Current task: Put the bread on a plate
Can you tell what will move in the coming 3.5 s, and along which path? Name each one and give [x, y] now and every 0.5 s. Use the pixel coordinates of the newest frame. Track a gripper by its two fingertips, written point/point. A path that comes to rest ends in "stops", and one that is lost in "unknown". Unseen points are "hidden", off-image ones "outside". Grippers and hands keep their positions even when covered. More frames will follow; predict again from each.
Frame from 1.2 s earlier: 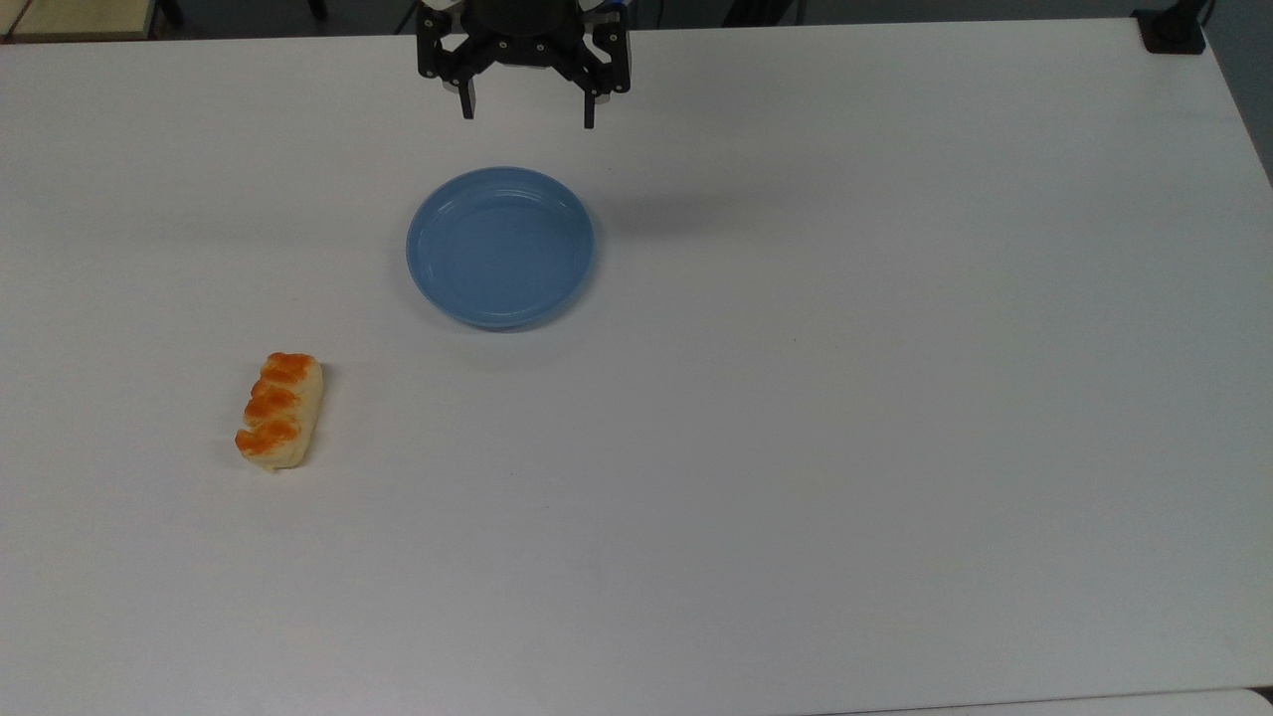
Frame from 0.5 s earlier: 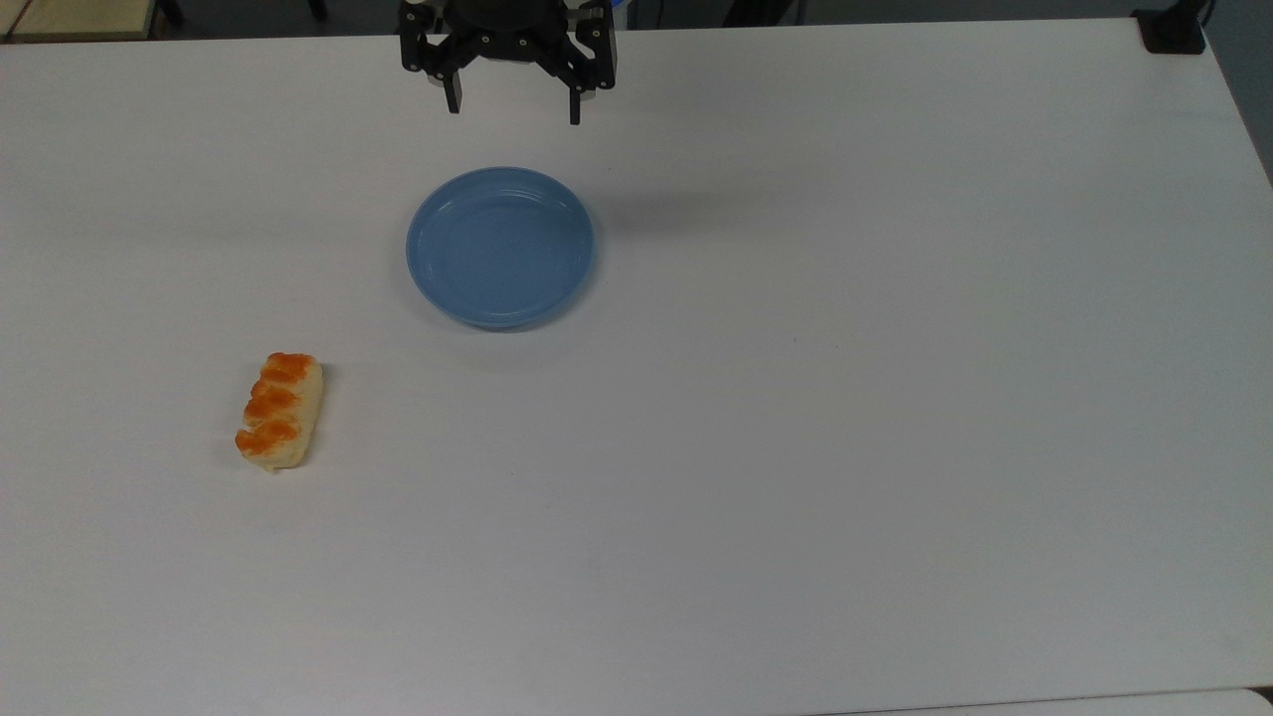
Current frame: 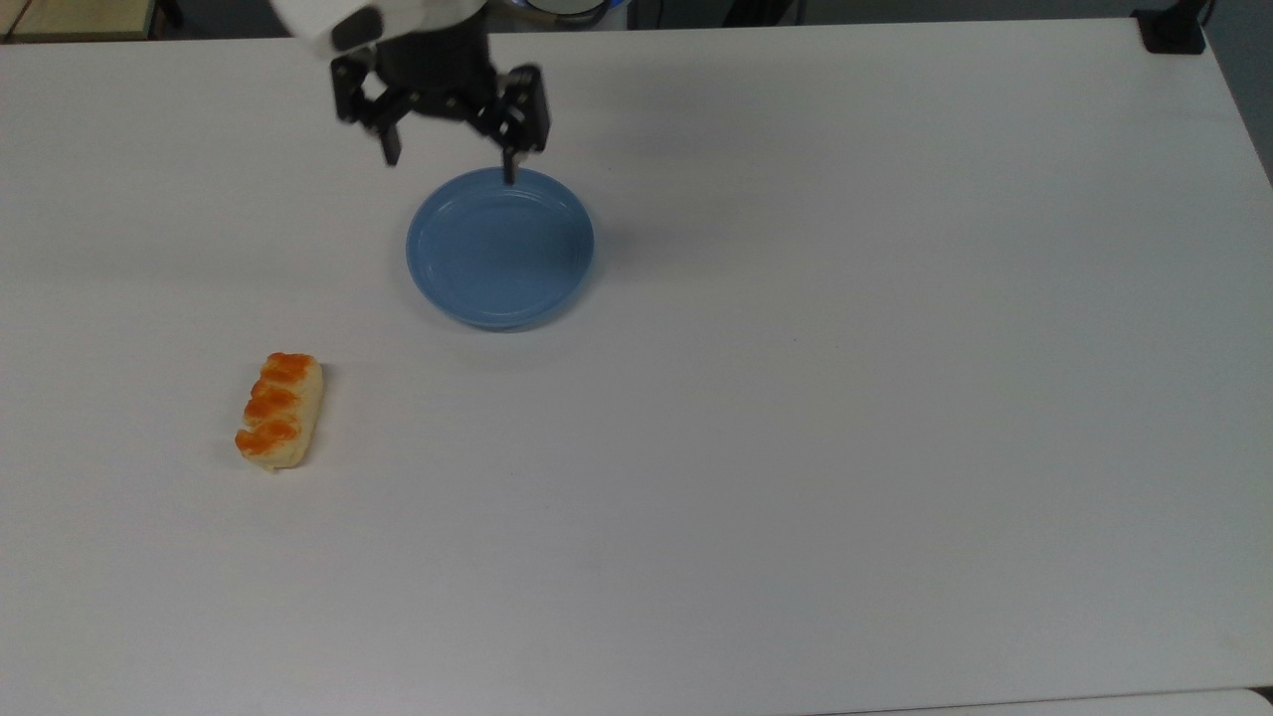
golden bread loaf: [280, 412] [280, 412] [278, 413] [283, 396] [355, 315] [493, 235] [522, 240] [519, 237]
gripper: [394, 162]/[501, 178] [258, 293]/[355, 319] [232, 370]/[320, 395] [254, 404]/[301, 417] [351, 288]/[375, 291] [496, 221]/[524, 219] [482, 227]/[556, 221] [476, 203]/[572, 206]

